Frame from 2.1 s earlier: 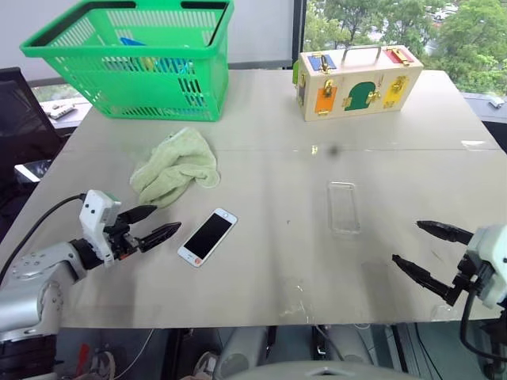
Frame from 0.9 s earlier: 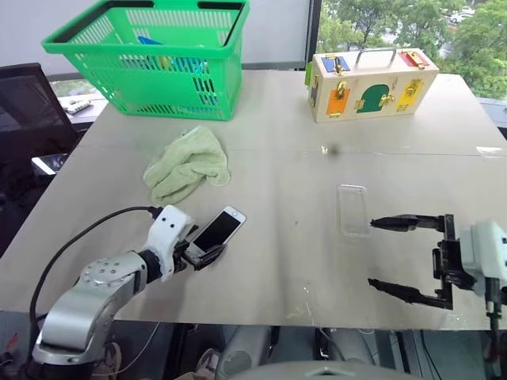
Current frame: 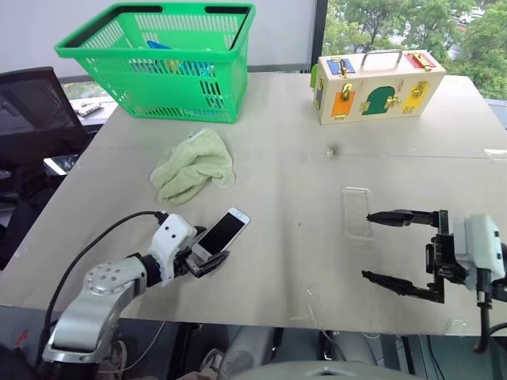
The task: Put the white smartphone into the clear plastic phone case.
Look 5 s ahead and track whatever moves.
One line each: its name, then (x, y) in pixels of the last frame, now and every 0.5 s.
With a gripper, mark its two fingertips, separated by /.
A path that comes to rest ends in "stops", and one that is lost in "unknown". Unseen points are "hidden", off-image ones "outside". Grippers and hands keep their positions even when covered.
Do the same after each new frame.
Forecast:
white smartphone: (219, 237) (221, 241) (257, 232) (307, 233) (344, 243) (359, 233) (359, 235) (361, 236) (361, 233) (357, 232) (354, 231)
clear plastic phone case: (357, 214) (351, 213) (350, 212) (351, 210) (350, 204) (349, 185) (348, 185) (351, 185) (348, 183) (317, 176) (282, 171)
left gripper: (207, 229)/(230, 251) (205, 237)/(223, 260) (240, 225)/(251, 251) (290, 221)/(295, 250) (328, 227)/(331, 256) (342, 210)/(344, 239) (333, 179)/(335, 211) (336, 173)/(336, 206) (346, 181)/(344, 203) (322, 187)/(323, 200) (290, 189)/(293, 196)
right gripper: (366, 218)/(361, 272) (365, 218)/(359, 273) (373, 211)/(360, 259) (390, 212)/(368, 254) (411, 225)/(383, 263) (436, 241)/(404, 277) (439, 219)/(405, 250) (437, 187)/(421, 221) (435, 198)/(407, 232) (416, 204)/(388, 237) (393, 208)/(368, 242)

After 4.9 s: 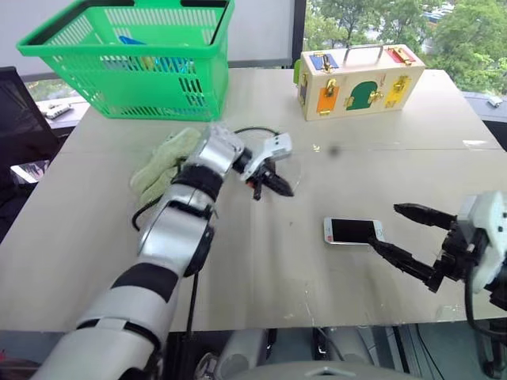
white smartphone: (353, 231) (356, 232) (359, 233) (354, 231) (355, 231) (358, 231) (357, 228) (315, 192) (284, 218) stops
clear plastic phone case: (281, 169) (284, 180) (287, 192) (279, 206) (276, 220) stops
left gripper: (291, 188)/(294, 196) (287, 193)/(289, 200) (284, 199)/(284, 204) (273, 213)/(274, 222) (273, 219)/(275, 250) (263, 213)/(271, 253) (262, 212)/(274, 251) (240, 209)/(254, 240) (230, 212)/(244, 243) stops
right gripper: (394, 207)/(369, 240) (389, 213)/(365, 248) (384, 220)/(361, 256) (384, 212)/(359, 248) (375, 223)/(361, 259) (364, 214)/(356, 245) (360, 216)/(359, 242) (321, 182)/(314, 209) (290, 206)/(287, 231) (288, 208)/(286, 232) (281, 212)/(279, 228)

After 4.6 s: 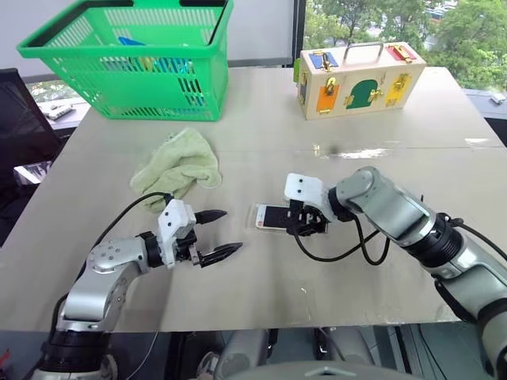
white smartphone: (285, 218) (283, 219) (281, 220) (279, 220) (275, 223) stops
clear plastic phone case: (276, 218) (275, 219) (273, 219) (271, 220) (268, 224) stops
left gripper: (227, 213)/(243, 243) (226, 214)/(241, 245) (225, 216)/(240, 247) (223, 220)/(237, 251) (224, 216)/(238, 247) (223, 218)/(236, 247) (219, 223)/(229, 242) (218, 225)/(227, 241) (216, 226)/(226, 242) stops
right gripper: (289, 209)/(287, 231) (279, 213)/(277, 227) (270, 217)/(268, 223) (265, 217)/(264, 222) (261, 221)/(260, 226) (262, 222)/(260, 227) (271, 222)/(269, 227) (270, 237)/(269, 241) (267, 242)/(265, 246) (266, 235)/(265, 239) (268, 225)/(267, 230)

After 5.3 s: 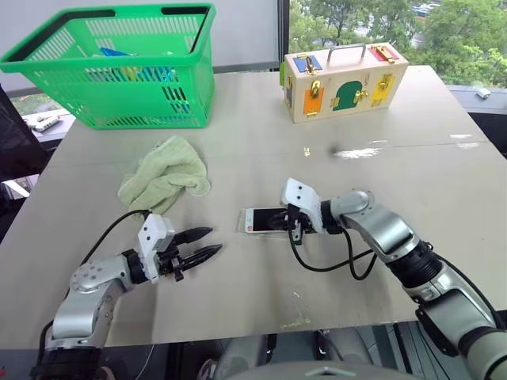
right gripper: (269, 220)/(267, 225) (264, 230)/(263, 235) (259, 231)/(258, 236) (259, 204)/(258, 210) (279, 190)/(278, 194) (283, 196)/(282, 200) (281, 202)/(279, 206) (267, 207)/(266, 211) (259, 225)/(258, 230) (273, 242)/(272, 246) (261, 225)/(260, 230)

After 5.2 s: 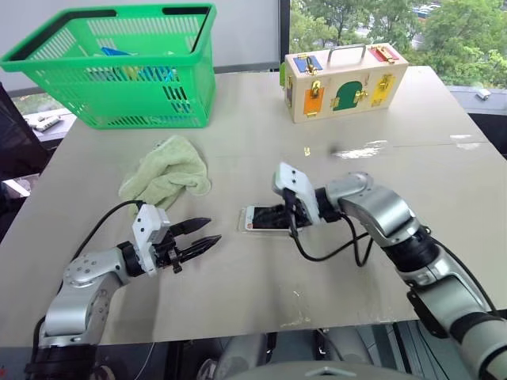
white smartphone: (274, 218) (273, 218) (271, 222) (271, 222) stops
left gripper: (212, 219)/(222, 235) (211, 223)/(221, 240) (209, 225)/(220, 241) (204, 226)/(214, 243) (205, 225)/(215, 241) (206, 224)/(216, 241) (208, 226)/(217, 242) (212, 214)/(223, 230) (209, 211)/(220, 225) (207, 202)/(219, 213) (216, 201)/(228, 214)
right gripper: (253, 217)/(253, 222) (262, 198)/(261, 202) (260, 195)/(258, 199) (255, 221)/(253, 226) (250, 227)/(248, 231) (248, 228)/(247, 232) (246, 229)/(245, 233) (245, 230)/(244, 234) (246, 225)/(244, 229) (255, 219)/(253, 223) (270, 225)/(268, 228)

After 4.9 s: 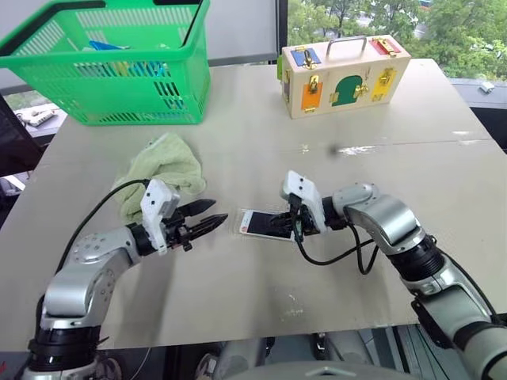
white smartphone: (269, 225) (269, 230) (269, 226) (266, 235) (262, 234) (255, 226) (255, 226) (252, 228) (253, 226) (254, 225) (257, 222)
left gripper: (216, 201)/(228, 214) (217, 202)/(229, 215) (207, 211)/(218, 224) (197, 222)/(208, 235) (192, 226)/(201, 240) (192, 225)/(201, 239) (192, 226)/(202, 240) (189, 236)/(201, 249) (193, 227)/(206, 241) (194, 217)/(209, 232) (189, 202)/(212, 222)
right gripper: (271, 219)/(269, 223) (265, 245)/(265, 249) (274, 245)/(273, 249) (280, 251)/(279, 255) (269, 249)/(268, 253) (258, 229)/(258, 241) (254, 202)/(264, 234) (248, 208)/(263, 242) (250, 211)/(262, 241) (255, 213)/(261, 238) (260, 215)/(261, 234)

